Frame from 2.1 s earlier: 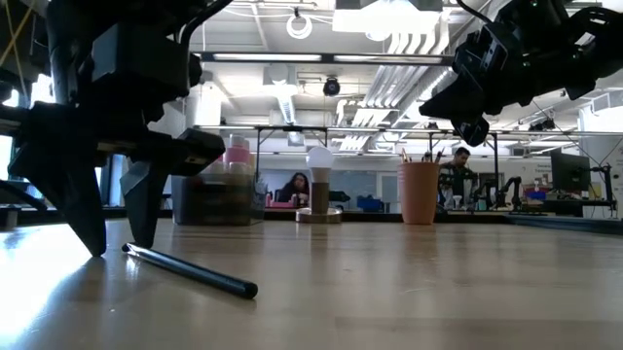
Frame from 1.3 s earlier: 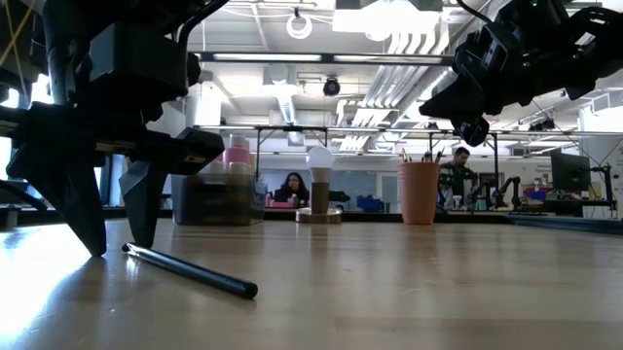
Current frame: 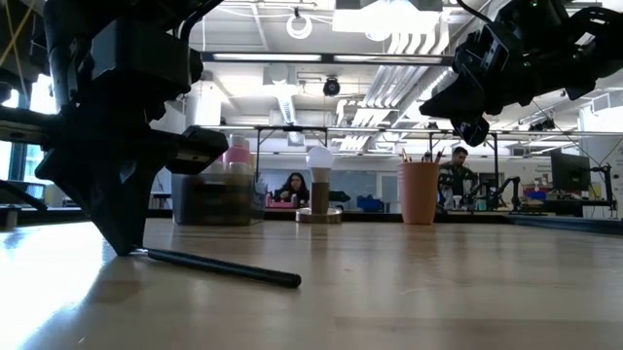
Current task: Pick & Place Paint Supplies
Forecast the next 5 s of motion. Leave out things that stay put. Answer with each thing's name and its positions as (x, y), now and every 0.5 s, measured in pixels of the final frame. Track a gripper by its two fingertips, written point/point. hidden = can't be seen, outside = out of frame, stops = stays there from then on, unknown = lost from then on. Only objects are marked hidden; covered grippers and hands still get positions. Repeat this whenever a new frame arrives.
thin black paintbrush: (214, 266) (265, 214) (316, 161) (357, 120) (355, 129) (353, 138) stops
robot's left gripper: (130, 258)/(129, 258) (212, 194)/(212, 194) (273, 151)/(273, 151) (303, 140)/(303, 140) stops
robot's right gripper: (420, 111)/(420, 111) (430, 67)/(430, 67) (459, 41)/(459, 41) (455, 58)/(455, 58) (420, 36)/(420, 36) (400, 61)/(400, 61) (370, 71)/(370, 69) (357, 90)/(358, 83) (332, 124)/(335, 112) (329, 140)/(330, 127) (331, 146)/(333, 134)

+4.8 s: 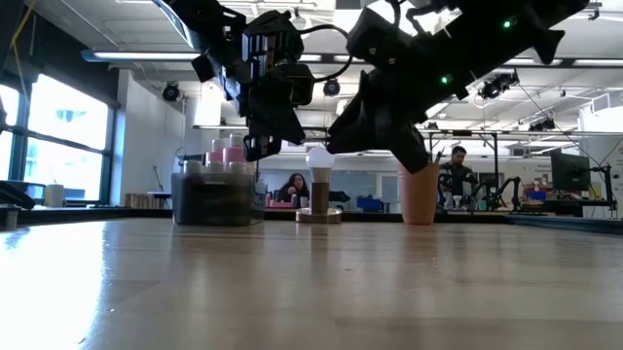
thin black paintbrush: (353, 138) (353, 138) (353, 139) (353, 139) (365, 139) (376, 139) (419, 55) (431, 45) (420, 85) (400, 107) (385, 90)
robot's left gripper: (300, 141)/(300, 141) (300, 141)/(300, 141) (300, 141)/(300, 141) (302, 146)/(303, 133) (302, 148)/(302, 134) (305, 87)/(303, 78) (265, 117)/(261, 107) (267, 97)/(259, 86) (266, 81)/(256, 70) (267, 83)/(258, 73) (281, 99)/(283, 96)
robot's right gripper: (332, 145)/(333, 132) (330, 143)/(331, 138) (330, 143)/(330, 142) (329, 142)/(329, 141) (329, 142)/(330, 141) (350, 143)/(350, 142) (395, 54)/(396, 53) (415, 33)/(416, 33) (411, 73)/(412, 73) (392, 106)/(393, 106) (371, 77)/(371, 78)

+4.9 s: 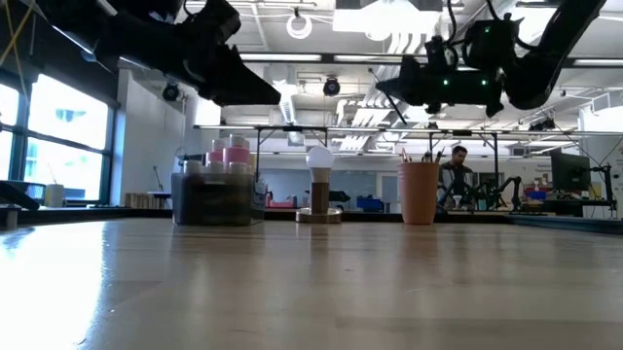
thin black paintbrush: (388, 97) (373, 62) (373, 46) (375, 35) (375, 35) (375, 35) (376, 34) (378, 36) (372, 48) (378, 70) (395, 92)
robot's left gripper: (281, 100)/(282, 96) (290, 49)/(294, 43) (341, 7)/outside (360, 6)/outside (365, 5)/outside outside outside outside (367, 11)/(368, 10) (384, 17)/(384, 17) (395, 68)/(395, 68)
robot's right gripper: (378, 87)/(378, 87) (358, 48)/(358, 48) (356, 26)/(356, 27) (359, 10)/(358, 11) (359, 11)/(358, 12) (358, 12)/(358, 13) (358, 12)/(358, 13) (359, 9)/(357, 18) (391, 20)/(388, 33) (439, 68)/(437, 71) (463, 113)/(463, 113)

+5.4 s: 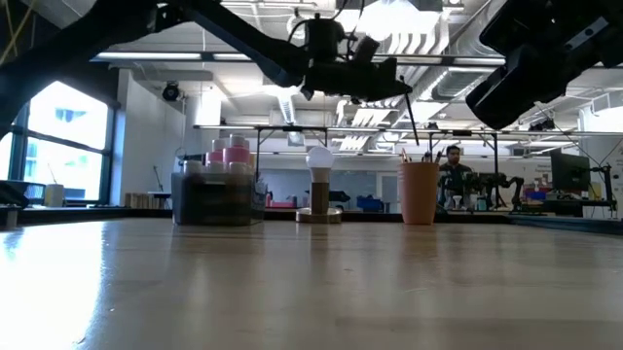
thin black paintbrush: (410, 111) (401, 149) (406, 165) (410, 181) (412, 188) stops
robot's left gripper: (409, 90)/(409, 90) (403, 128)/(403, 128) (399, 132)/(403, 131) (390, 129)/(398, 124) (388, 123)/(396, 118) (396, 93)/(401, 87) (374, 60)/(376, 56) (286, 23)/(286, 21) (207, 13)/(205, 9) (163, 27)/(161, 24) (163, 67)/(161, 65)
robot's right gripper: (477, 111)/(477, 112) (488, 112)/(487, 112) (489, 113)/(489, 113) (485, 107)/(485, 107) (481, 57)/(481, 57) (488, 54)/(488, 54) (509, 29)/(509, 29) (510, 6)/(510, 6) (509, 4)/(509, 4) (508, 6)/(508, 6) (494, 30)/(494, 30)

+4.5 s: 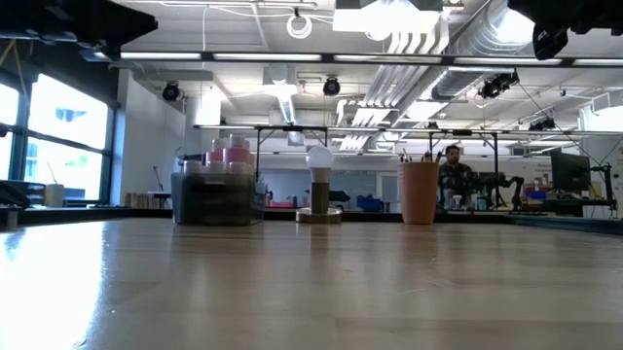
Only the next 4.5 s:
robot's left gripper: (163, 27)/(161, 24) (163, 67)/(161, 65) (165, 100)/(163, 99) (158, 129)/(157, 127) stops
robot's right gripper: (508, 6)/(508, 6) (494, 30)/(494, 30) (481, 72)/(481, 72) (476, 89)/(476, 89) stops

